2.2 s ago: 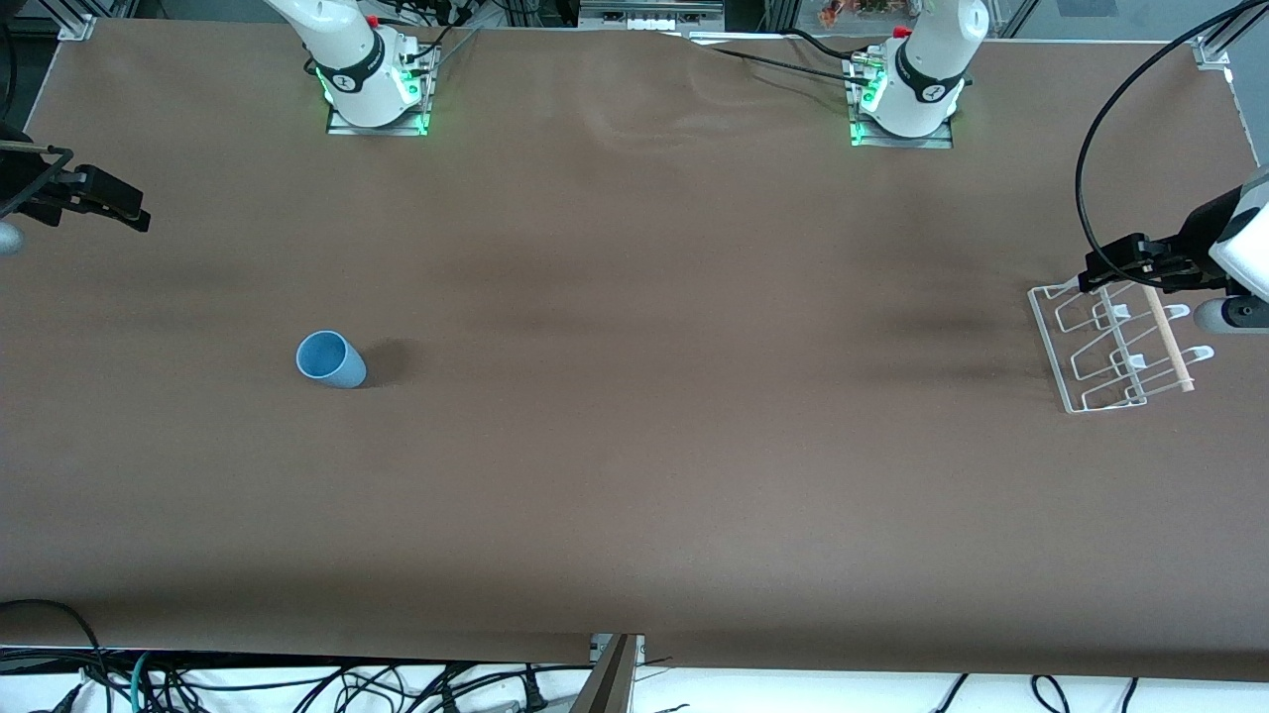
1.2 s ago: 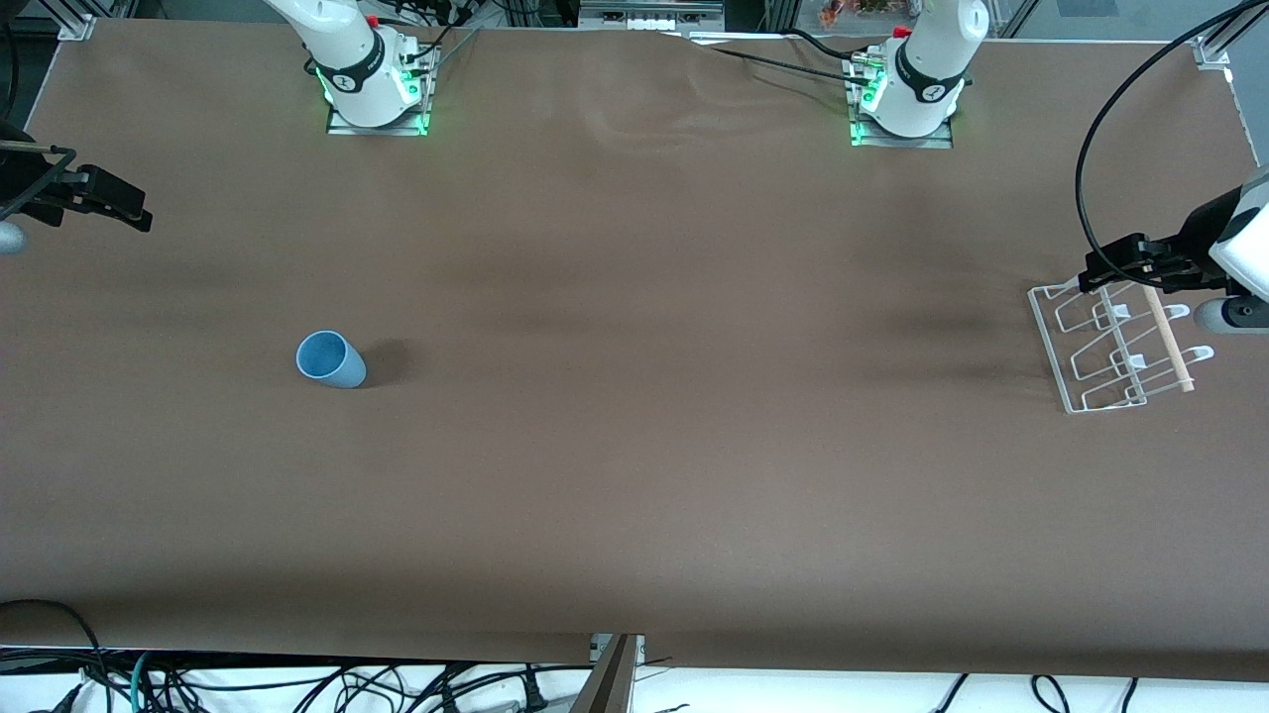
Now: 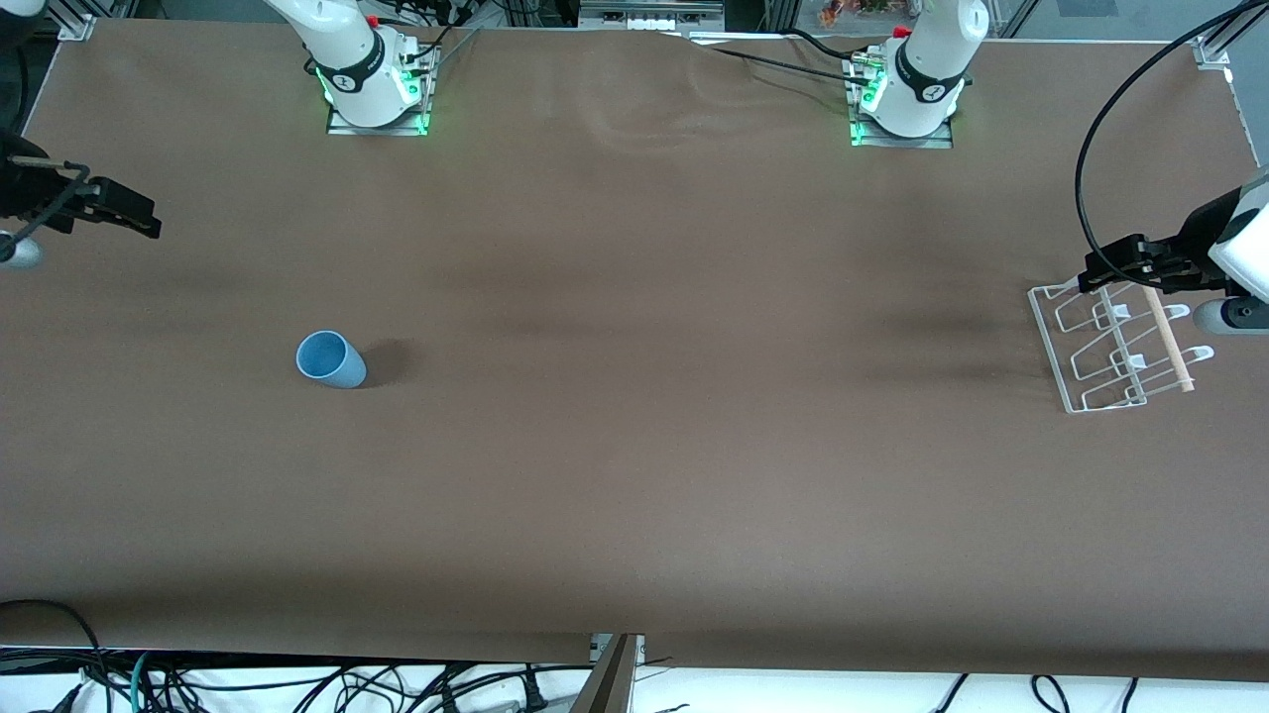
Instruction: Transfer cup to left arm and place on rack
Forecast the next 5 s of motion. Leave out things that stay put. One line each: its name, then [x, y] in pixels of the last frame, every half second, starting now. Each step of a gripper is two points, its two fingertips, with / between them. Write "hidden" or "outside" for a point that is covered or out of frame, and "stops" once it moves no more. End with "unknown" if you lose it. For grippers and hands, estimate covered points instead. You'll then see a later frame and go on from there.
blue cup: [331, 358] [331, 358] [331, 358] [331, 358] [331, 357] [329, 355] [341, 349] [417, 330] [568, 319] [647, 307] [666, 298]
robot's left gripper: [1082, 284]/[1159, 285] [1082, 285]/[1158, 285] [1082, 285]/[1158, 286] [1079, 287]/[1155, 288] [1071, 283]/[1145, 289] [1033, 272]/[1096, 303] [970, 263]/[1014, 327] [840, 280]/[871, 352] [722, 279]/[746, 345] [694, 273]/[712, 336] [683, 278]/[701, 337]
robot's right gripper: [75, 226]/[155, 231] [158, 291]/[228, 292] [212, 357]/[275, 357] [254, 359]/[310, 359] [283, 353]/[321, 354] [301, 356]/[304, 356] [301, 352]/[304, 352] [385, 329]/[388, 329] [539, 318]/[542, 319] [625, 303]/[628, 304] [644, 295]/[647, 296]

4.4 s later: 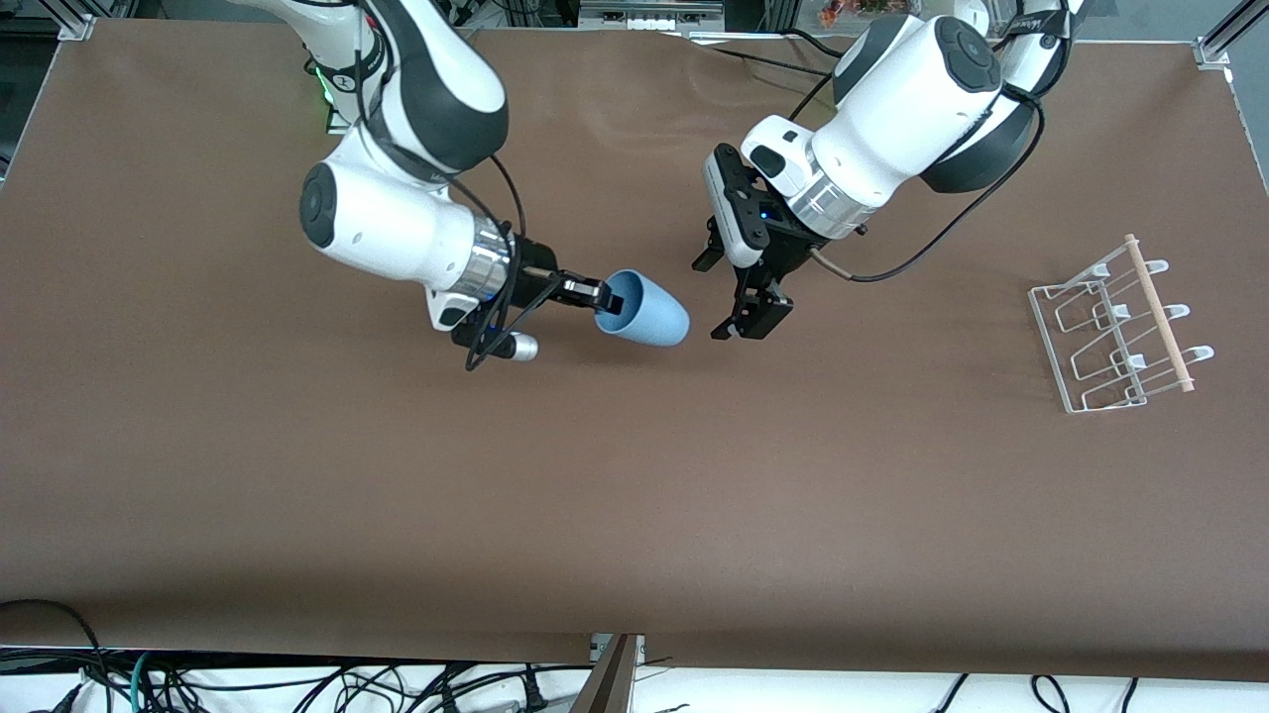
blue cup: [642, 309] [661, 300] [674, 294] [676, 293] [705, 301] [811, 328] [980, 354] [1147, 357] [1193, 362] stops
robot's left gripper: [698, 272]/[716, 335] [684, 276]/[702, 336] [674, 285]/[691, 343] [672, 295]/[687, 341] [677, 297]/[694, 342] [791, 312]/[810, 360] [984, 333]/[1010, 377] [1152, 331]/[1177, 377] [1228, 343]/[1239, 393] [1223, 352]/[1225, 401] [1219, 346]/[1221, 393]
robot's right gripper: [613, 307]/[616, 307] [642, 294]/[644, 294] [655, 289]/[658, 290] [655, 291]/[658, 292] [652, 278]/[676, 283] [583, 275]/[633, 286] [453, 284]/[512, 299] [285, 316]/[347, 340] [204, 291]/[277, 306] [133, 251]/[211, 264] [97, 242]/[172, 254]

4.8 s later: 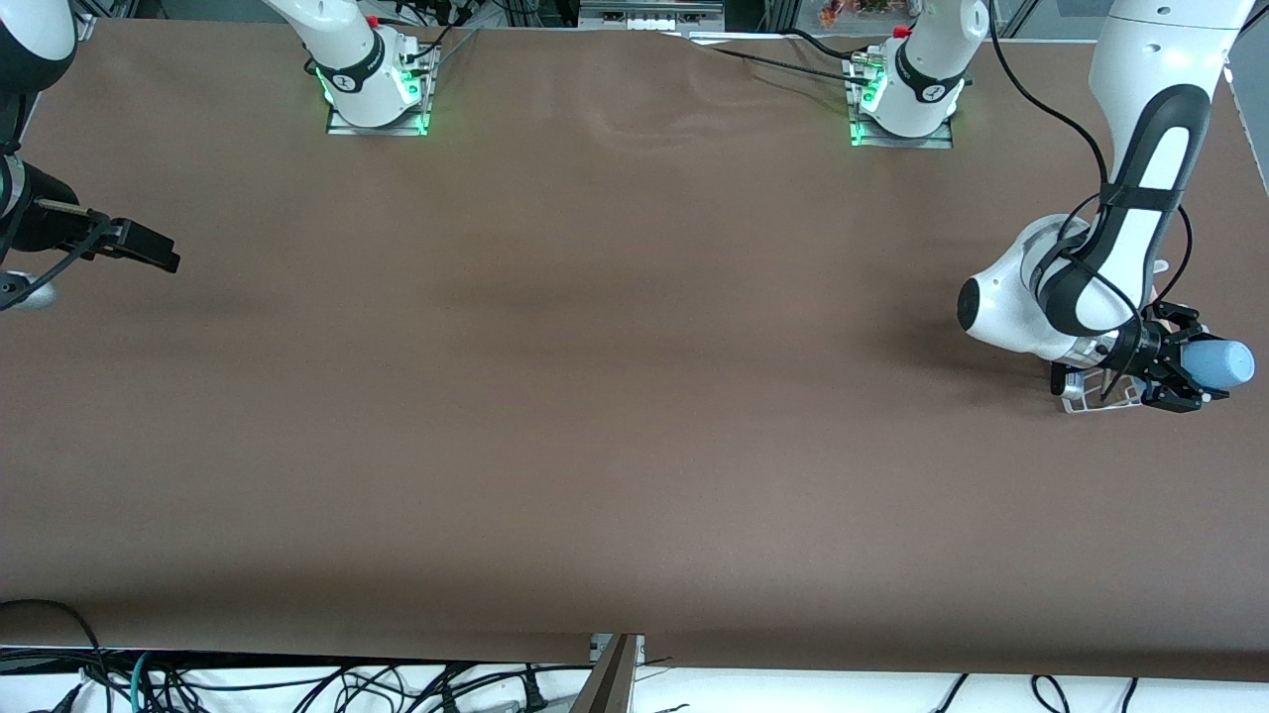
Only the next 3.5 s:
blue cup: [1206, 364] [1181, 367] [1147, 369] hidden hidden [1104, 370] stops
robot's left gripper: [1226, 348]/[1228, 395] [1203, 347]/[1205, 392] [1179, 352]/[1180, 397] [1167, 357]/[1183, 413] [1125, 364]/[1175, 414] [1076, 363]/[1149, 400] [1059, 331]/[1139, 343] [1055, 298]/[1130, 294]
robot's right gripper: [97, 252]/[173, 264] [76, 223]/[154, 235] stops

